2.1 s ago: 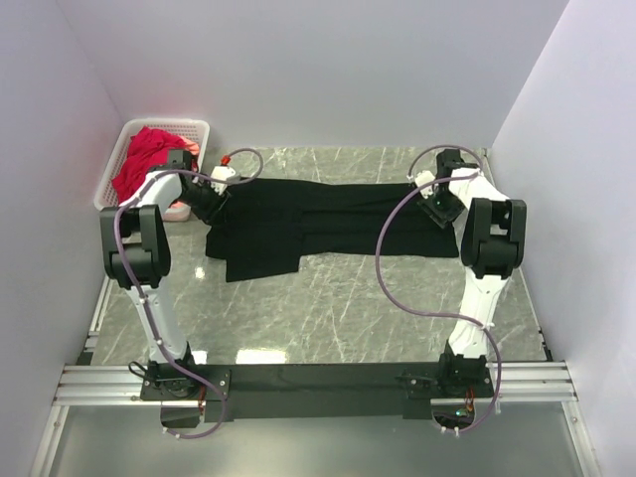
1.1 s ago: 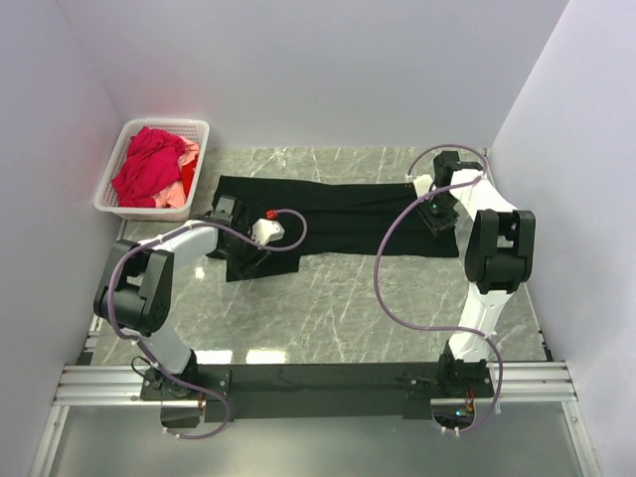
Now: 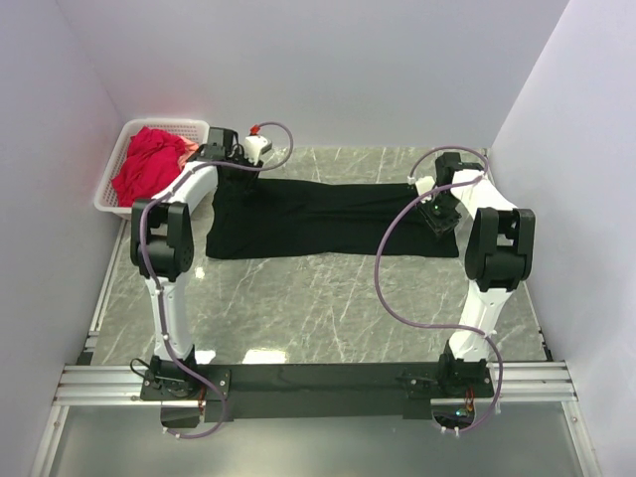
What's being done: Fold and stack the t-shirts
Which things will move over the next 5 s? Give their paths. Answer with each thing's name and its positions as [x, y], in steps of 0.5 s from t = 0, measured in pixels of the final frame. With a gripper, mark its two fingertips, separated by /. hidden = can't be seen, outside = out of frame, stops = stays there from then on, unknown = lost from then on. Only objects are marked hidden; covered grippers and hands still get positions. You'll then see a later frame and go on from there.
black t-shirt: [328, 219] [328, 219] [330, 224] [338, 248] [338, 248] [323, 243] [318, 241] [319, 250] [320, 259] [318, 261] [311, 266]
robot's left gripper: [251, 182]/[257, 187] [230, 194]/[245, 203] [226, 241]/[236, 248] [216, 219]/[229, 226] [250, 244]/[254, 245] [254, 184]/[257, 185] [247, 172]/[260, 175] [268, 201]/[279, 203] [284, 204]/[295, 207] [278, 193]/[291, 197] [275, 184]/[288, 188]
robot's right gripper: [434, 241]/[440, 238] [434, 252]/[437, 251] [441, 259]/[442, 258] [435, 291]/[437, 289] [434, 248]/[434, 248] [412, 280]/[412, 280] [387, 272]/[387, 272] [379, 291]/[379, 291] [354, 322]/[354, 322] [357, 302]/[357, 302] [338, 328]/[338, 328]

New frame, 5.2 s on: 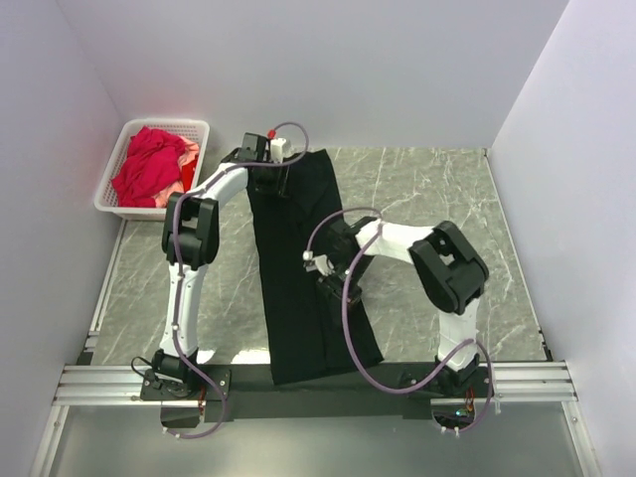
black t-shirt: [309, 267] [311, 257] [310, 255] [310, 255] [310, 255] [310, 255] [310, 253] [309, 244] [308, 229] [308, 218] [308, 212]
robot's left gripper: [279, 193]/[290, 196] [295, 180]/[306, 183] [283, 163]/[298, 170] [245, 279]/[250, 306] [260, 333]/[249, 360] [277, 350]/[266, 367] [278, 350]/[276, 353] [278, 338]/[278, 338] [277, 294]/[277, 294] [272, 240]/[272, 240] [274, 216]/[275, 217]
robot's right gripper: [335, 324]/[338, 323] [356, 286]/[361, 284] [364, 292]/[371, 282] [368, 339]/[365, 319] [368, 357]/[361, 339] [359, 353]/[355, 343] [353, 344]/[353, 344] [364, 337]/[364, 337] [360, 289]/[360, 289] [350, 237]/[350, 237] [350, 219]/[349, 215]

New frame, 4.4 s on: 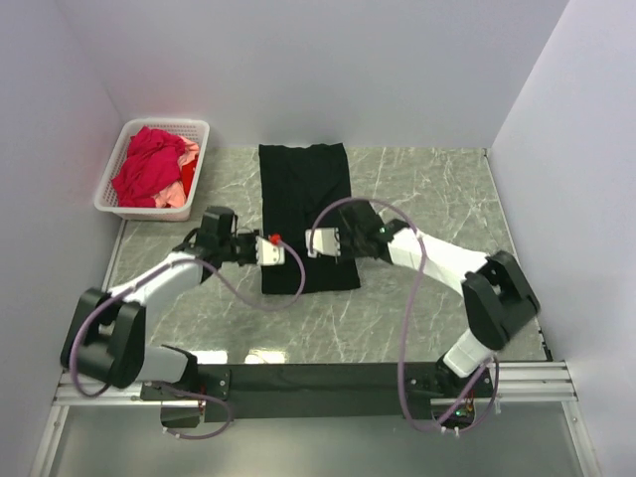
robot's left gripper: [271, 247]/[271, 247] [275, 218]/[275, 218] [259, 192]/[264, 206] [271, 228]/[278, 234] [269, 259]/[276, 259] [256, 268]/[269, 269] [261, 272]/[271, 268] [261, 273]/[261, 273] [258, 276]/[258, 276] [249, 292]/[256, 292] [242, 270]/[249, 287]
robot's right gripper: [351, 244]/[351, 244] [349, 220]/[349, 219] [358, 186]/[362, 173] [338, 237]/[341, 234] [347, 257]/[353, 256] [352, 274]/[362, 273] [348, 276]/[354, 276] [354, 277]/[354, 277] [357, 283]/[357, 283] [363, 296]/[367, 294] [359, 291]/[364, 276]

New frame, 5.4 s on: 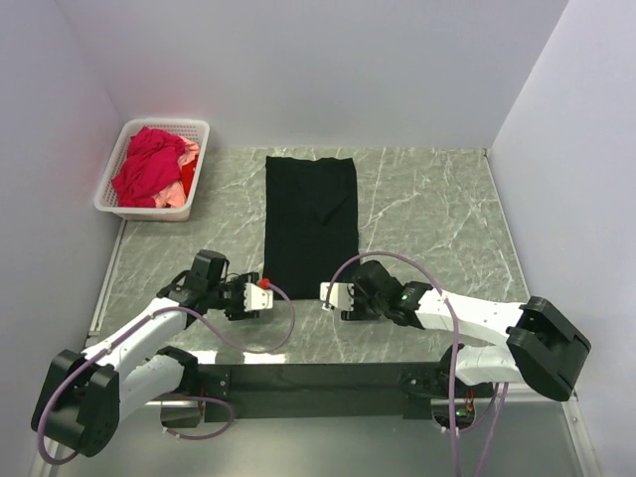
black t-shirt: [312, 229] [312, 229] [311, 237] [309, 259] [310, 273] [311, 266] [311, 260] stops
robot's left gripper: [259, 290]/[259, 309] [266, 289]/[265, 299] [265, 294]/[265, 294] [257, 319]/[257, 319] [254, 324]/[254, 324] [257, 260]/[257, 260] [265, 218]/[265, 218] [252, 208]/[258, 217] [275, 221]/[281, 220] [271, 227]/[277, 223] [272, 244]/[277, 240]
robot's right gripper: [359, 307]/[360, 289] [357, 295]/[357, 291] [357, 294]/[357, 294] [368, 314]/[368, 314] [375, 319]/[375, 319] [374, 264]/[374, 264] [357, 219]/[357, 214] [355, 188]/[360, 179] [333, 233]/[338, 233] [342, 235]/[347, 238] [339, 252]/[343, 253]

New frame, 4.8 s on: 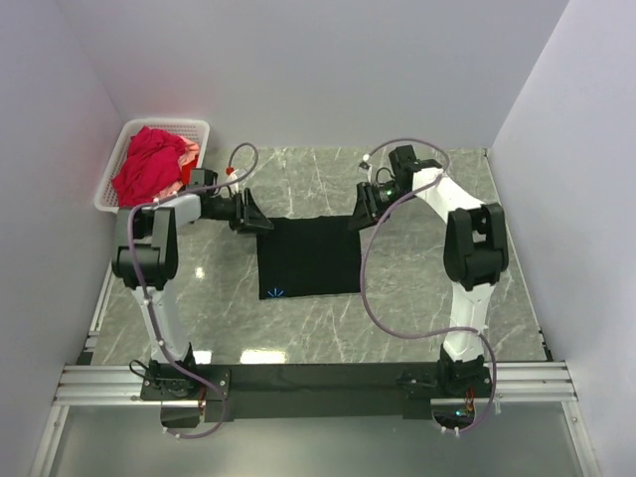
black t-shirt: [309, 256] [310, 254] [312, 249] [314, 248] [318, 244] [318, 244] [351, 236] [394, 230] [420, 230] [421, 230] [434, 215]
robot's left gripper: [268, 231]/[273, 227] [275, 268]/[279, 263] [273, 256]/[277, 252] [280, 283]/[284, 279] [274, 264]/[280, 258] [232, 213]/[245, 208] [228, 218]/[241, 212] [229, 214]/[242, 209] [230, 203]/[241, 198] [230, 201]/[241, 196] [220, 204]/[233, 198]
robot's right gripper: [347, 229]/[352, 230] [342, 275]/[347, 277] [352, 259]/[354, 260] [344, 276]/[346, 277] [360, 263]/[364, 265] [303, 255]/[327, 242] [317, 260]/[341, 250] [395, 254]/[418, 243] [417, 233]/[443, 225] [407, 252]/[432, 248] [426, 228]/[449, 229]

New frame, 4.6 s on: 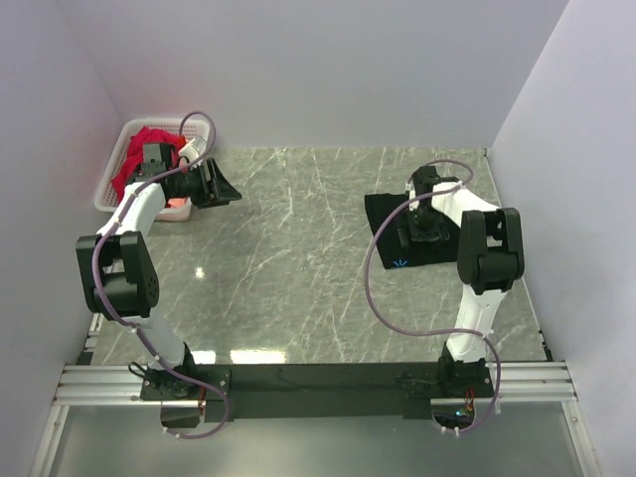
black t-shirt: [421, 230] [436, 213] [451, 196] [460, 185] [459, 182] stops
robot's left gripper: [229, 202]/[241, 196] [219, 205]/[232, 199] [216, 204]/[229, 198] [215, 205]/[228, 199] [212, 205]/[226, 200] [211, 206]/[225, 201] [211, 208]/[225, 203] [209, 209]/[222, 203] [207, 205]/[220, 199] [204, 203]/[217, 197] [200, 204]/[214, 197]
robot's right gripper: [406, 252]/[432, 249] [429, 223]/[452, 224] [442, 213]/[466, 213] [448, 203]/[471, 201] [445, 200]/[468, 195] [438, 196]/[460, 189] [436, 197]/[456, 186] [431, 196]/[451, 186] [433, 160]/[455, 162] [426, 167]/[448, 172] [422, 166]/[447, 172]

